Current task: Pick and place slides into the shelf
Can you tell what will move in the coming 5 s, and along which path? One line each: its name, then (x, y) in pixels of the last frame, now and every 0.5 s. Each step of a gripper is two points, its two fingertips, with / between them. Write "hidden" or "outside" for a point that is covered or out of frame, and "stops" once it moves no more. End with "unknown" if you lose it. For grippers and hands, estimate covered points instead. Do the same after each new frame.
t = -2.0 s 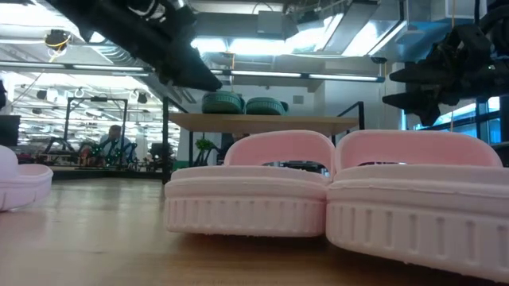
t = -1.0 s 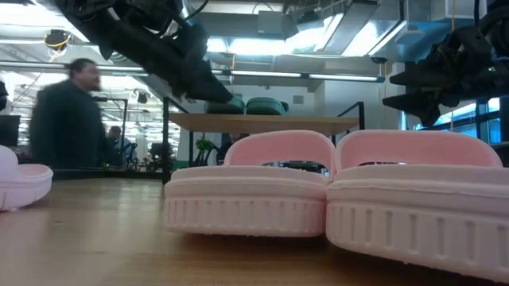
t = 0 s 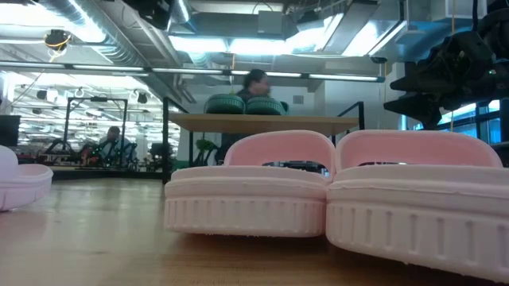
pink slide sandal: (428, 200) (428, 200) (428, 200) (428, 200) (428, 200) (432, 179) (436, 157) (432, 131) (395, 87) (366, 138) (360, 167)
robot's left gripper: outside outside (201, 27)/(194, 16) (206, 56)/(202, 51) (203, 64)/(198, 61) (201, 68)/(196, 66) (201, 68)/(196, 65) (200, 70)/(195, 67) (196, 68)/(190, 65) stops
robot's right gripper: (390, 87)/(384, 106) (392, 51)/(382, 74) (393, 33)/(382, 54) (366, 29)/(353, 37) (396, 50)/(371, 61) (428, 119)/(397, 113) (419, 165)/(412, 154) (391, 104)/(391, 104) (362, 69)/(362, 69) (343, 138)/(343, 138) (342, 161)/(342, 161)

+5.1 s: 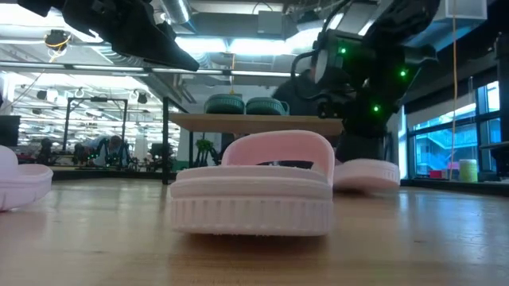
pink slide sandal: (360, 171) (355, 172) (350, 174) stops
robot's left gripper: (197, 67)/(191, 63) (197, 67)/(191, 63) (197, 67)/(191, 63) (196, 68)/(190, 65) (195, 70)/(189, 66) (195, 69)/(189, 66) (195, 70)/(189, 66) (195, 70)/(189, 66) (195, 70)/(189, 66) (194, 71)/(188, 67) (190, 76)/(184, 71)
robot's right gripper: (343, 162)/(343, 162) (342, 164)/(342, 163) (342, 165)/(343, 162) (335, 164)/(335, 160) (335, 164)/(335, 160) (335, 167)/(335, 160) (334, 173)/(339, 163) (334, 172)/(339, 163) (330, 160)/(335, 151) (352, 146)/(348, 141) (364, 172)/(352, 171)

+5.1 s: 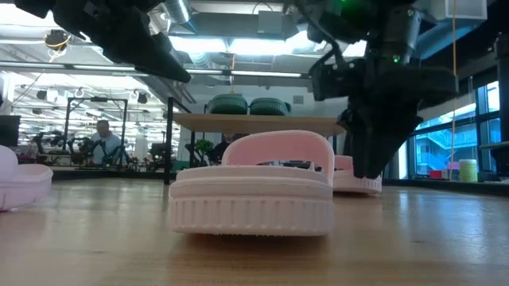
pink slide sandal: (347, 176) (338, 175) (329, 174) (323, 174) stops
robot's right gripper: (368, 178)/(357, 178) (353, 190)/(348, 187) (335, 186)/(333, 182) (329, 184)/(329, 181) (330, 184)/(329, 181) (327, 182)/(327, 177) (322, 152)/(320, 149) (295, 70)/(289, 77) (296, 64)/(288, 69) (287, 147)/(281, 138) (282, 117)/(279, 111)

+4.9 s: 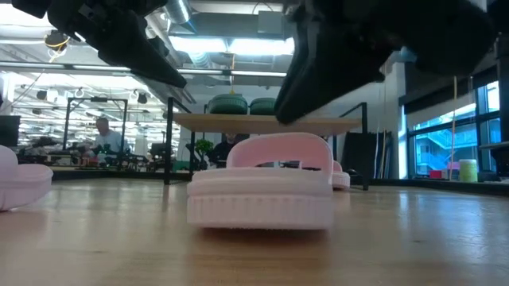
pink slide sandal: (321, 174) (321, 174) (321, 174) (321, 174) hidden hidden (321, 174) (322, 174) (330, 175) (333, 175) (334, 175)
pink slide sandal: (262, 184) (262, 184) (262, 184) (262, 184) (313, 178) (302, 175) (291, 171) (296, 169) (298, 171) stops
robot's right gripper: (280, 121)/(277, 115) (281, 118)/(279, 113) (289, 126)/(282, 113) (281, 143)/(278, 127) (293, 161)/(292, 152) (295, 140)/(295, 140) (287, 159)/(287, 159) (291, 161)/(291, 161) (295, 163)/(295, 163) (302, 166)/(302, 166) (299, 170)/(303, 163)

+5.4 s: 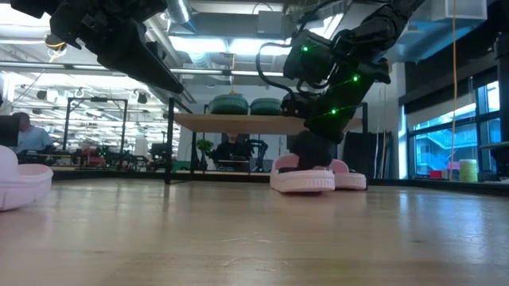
pink slide sandal: (302, 174) (303, 175) (302, 175) (298, 174) (297, 174) (297, 174) (297, 174) (288, 173) stops
robot's left gripper: (181, 90)/(175, 86) (181, 90)/(175, 87) (181, 90)/(175, 87) (181, 90)/(175, 87) (180, 92)/(173, 88) (178, 94)/(171, 91) (176, 96)/(170, 93) (176, 96)/(169, 93) (175, 98)/(168, 95) (173, 98)/(166, 95) (176, 83)/(167, 79)
robot's right gripper: (298, 172)/(305, 161) (296, 172)/(302, 162) (298, 168)/(305, 158) (301, 171)/(307, 161) (298, 142)/(301, 135) (301, 126)/(288, 138) (303, 172)/(295, 179) (283, 179)/(285, 179) (285, 181)/(291, 179) (282, 149)/(285, 151) (349, 78)/(342, 82)

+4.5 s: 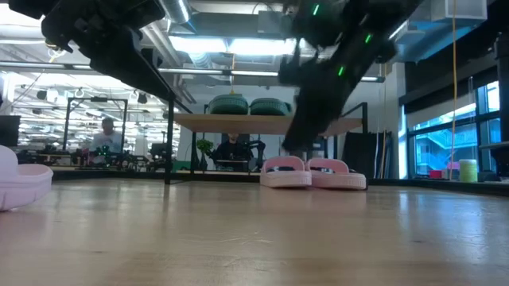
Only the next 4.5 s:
pink slide sandal: (10, 180) (10, 180) (10, 180) (10, 180) (10, 180) (10, 180) (28, 165) (46, 149) (172, 138) (233, 147)
robot's left gripper: (173, 98)/(166, 95) (176, 83)/(167, 79) outside outside outside outside outside (56, 123)/(56, 124) (191, 120)/(191, 120) (236, 135)/(236, 136)
robot's right gripper: (282, 149)/(285, 151) (349, 78)/(342, 82) (382, 80)/(376, 90) (379, 70)/(373, 83) (378, 68)/(372, 81) (378, 68)/(373, 81) (379, 70)/(373, 83) (380, 72)/(374, 84) (382, 76)/(375, 86) (387, 85)/(379, 93)

